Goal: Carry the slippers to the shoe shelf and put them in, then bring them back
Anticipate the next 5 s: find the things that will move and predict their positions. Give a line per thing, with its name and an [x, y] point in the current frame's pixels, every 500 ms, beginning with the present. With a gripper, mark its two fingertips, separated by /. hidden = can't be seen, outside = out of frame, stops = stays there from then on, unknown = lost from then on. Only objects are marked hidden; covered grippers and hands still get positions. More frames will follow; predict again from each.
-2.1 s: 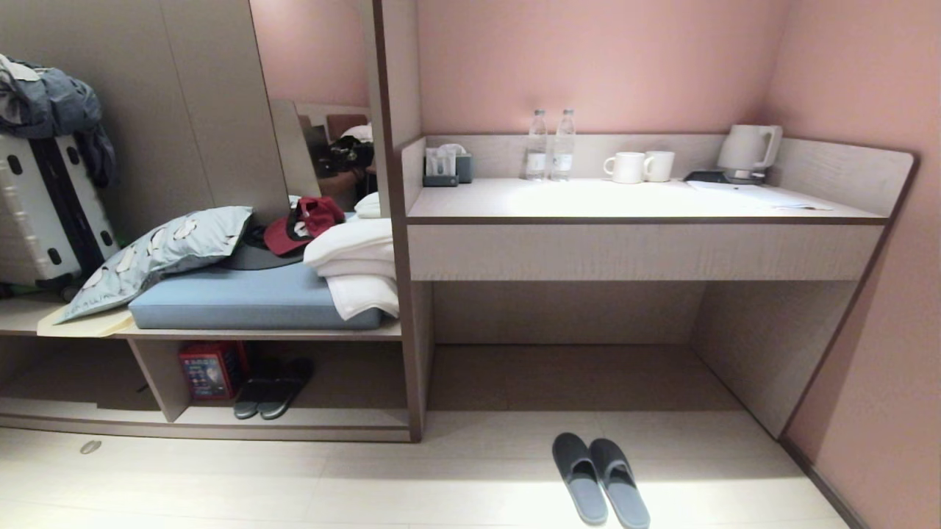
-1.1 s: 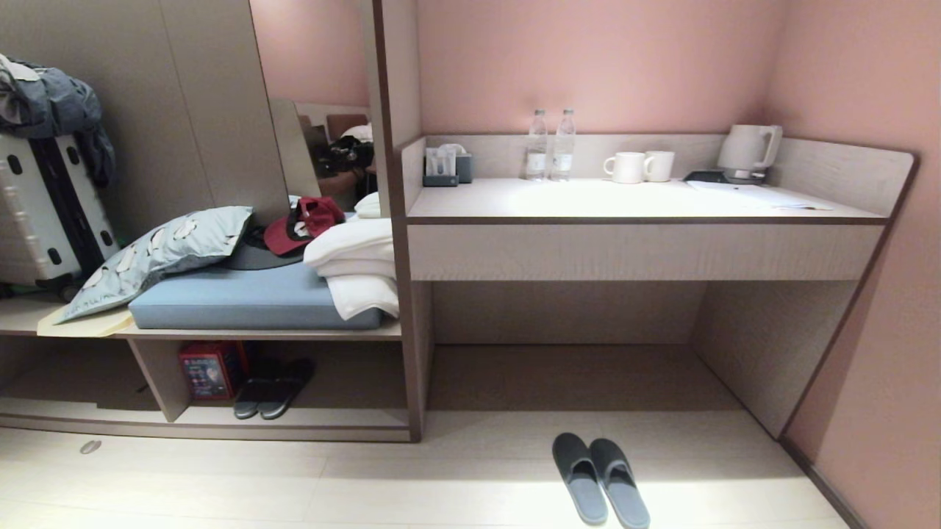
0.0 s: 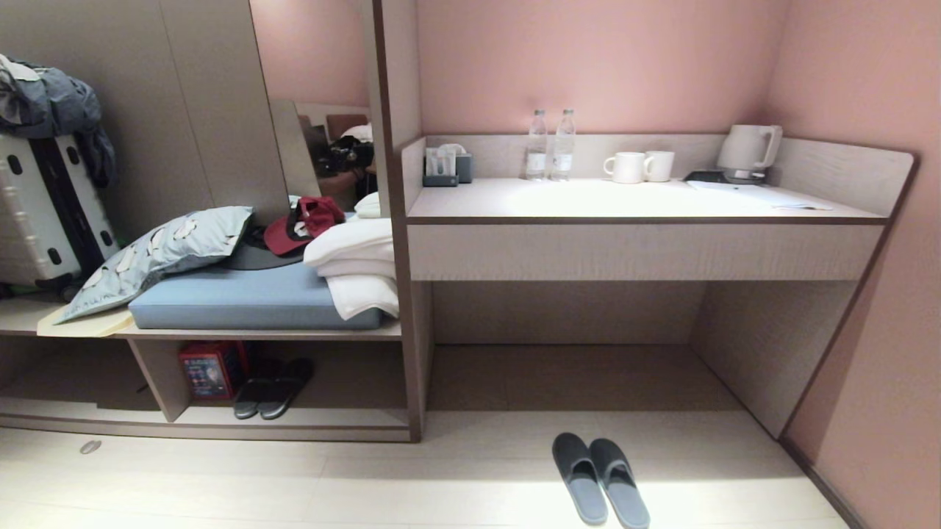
dark grey slipper: [579, 478] [579, 478] [579, 458] [580, 435] [582, 411] [585, 388] [589, 365] [593, 343] [600, 320] [609, 296] [618, 273]
dark grey slipper: [619, 483] [619, 483] [619, 465] [620, 442] [623, 417] [626, 394] [632, 372] [637, 350] [646, 328] [657, 306] [670, 283]

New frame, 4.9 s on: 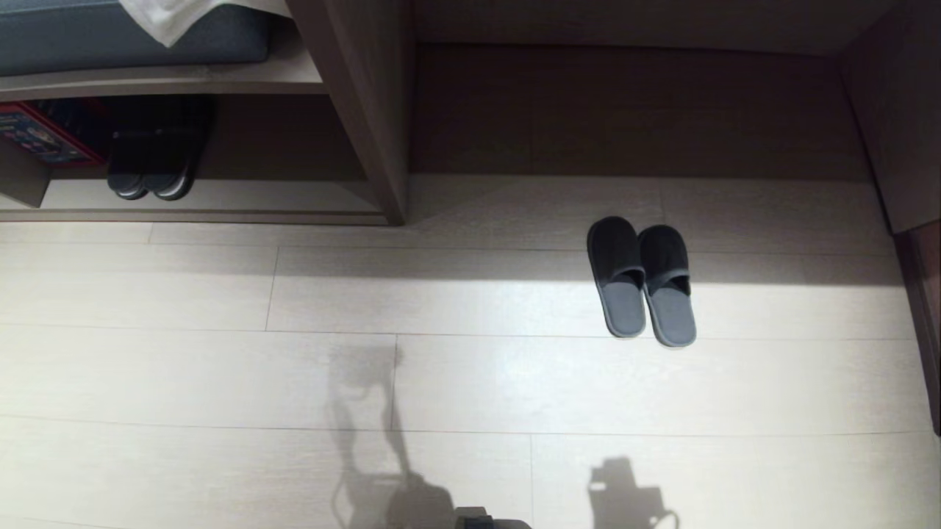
dark grey slipper: [616, 276] [629, 253] [648, 227] [671, 198] [701, 166] [719, 150] stops
dark grey slipper: [668, 287] [684, 263] [707, 237] [735, 211] [770, 182] [790, 167] stops

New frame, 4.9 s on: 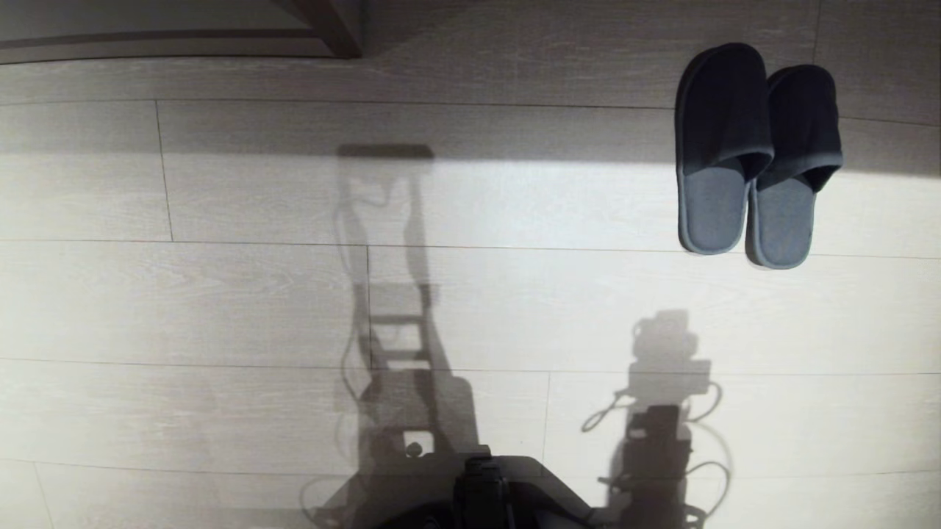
dark grey slipper: [720, 148] [720, 148] [720, 148] [720, 148] [720, 148] [720, 148] [720, 148] [720, 148] [720, 148] [721, 136] [722, 120]
robot's right gripper: outside outside [909, 453]/[913, 453] [890, 354]/[893, 354] [845, 351]/[847, 351] [795, 310]/[841, 310] [767, 264]/[834, 265] [742, 222]/[814, 225] [739, 179]/[813, 183] [725, 150]/[797, 155] [724, 134]/[796, 138]

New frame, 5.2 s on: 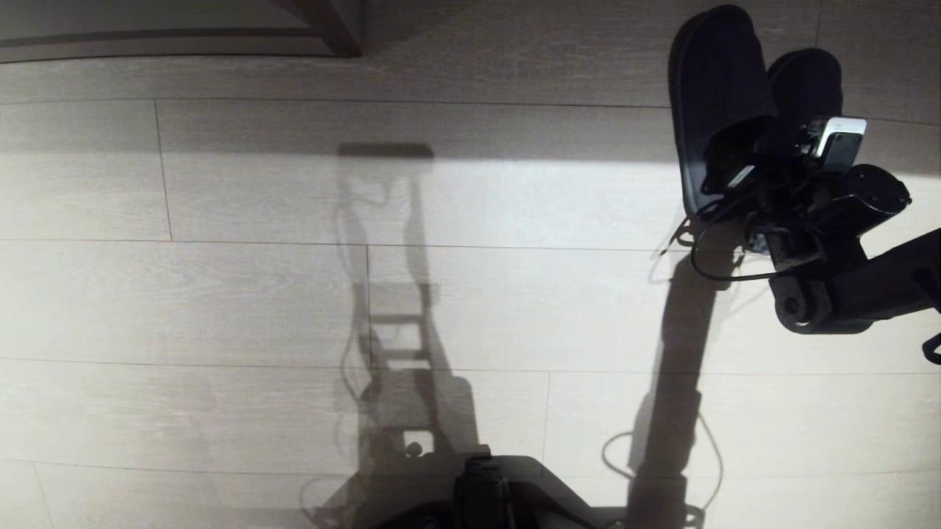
dark grey slipper: [722, 113] [727, 114] [734, 115] [756, 142] [776, 222] [833, 300] [906, 366] [871, 468] [844, 512] stops
dark grey slipper: [794, 151] [799, 152] [806, 153] [841, 176] [882, 252] [926, 322] hidden [940, 507] [940, 512] [940, 519] [940, 520]
robot's right gripper: [728, 133]/[792, 137] [760, 136]/[763, 136] [763, 135]/[766, 135] [792, 154]/[795, 155] [815, 226]/[817, 226] [880, 315]/[883, 314] outside outside outside outside outside

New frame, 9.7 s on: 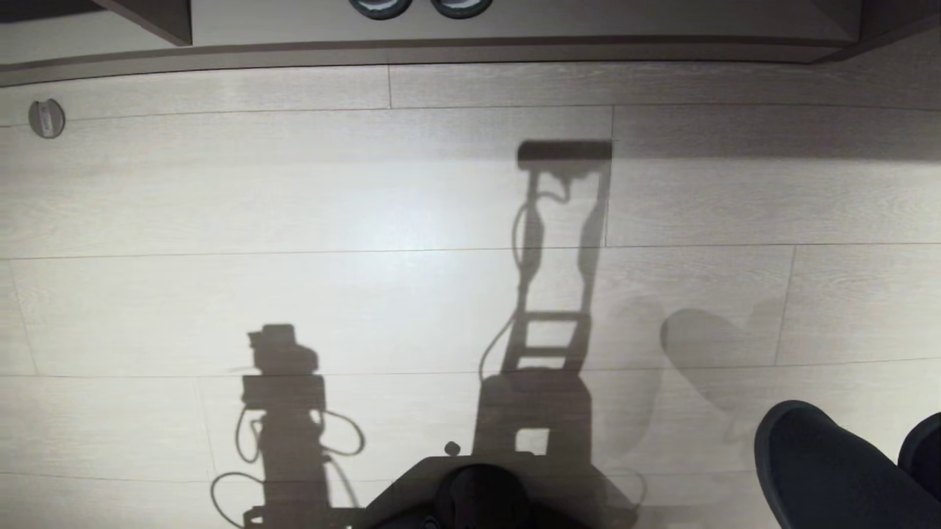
dark grey slipper: [851, 513] [853, 513] [850, 513] [851, 513] [851, 513] [851, 513] [851, 513] [861, 505] [877, 492] [893, 478] [917, 390]

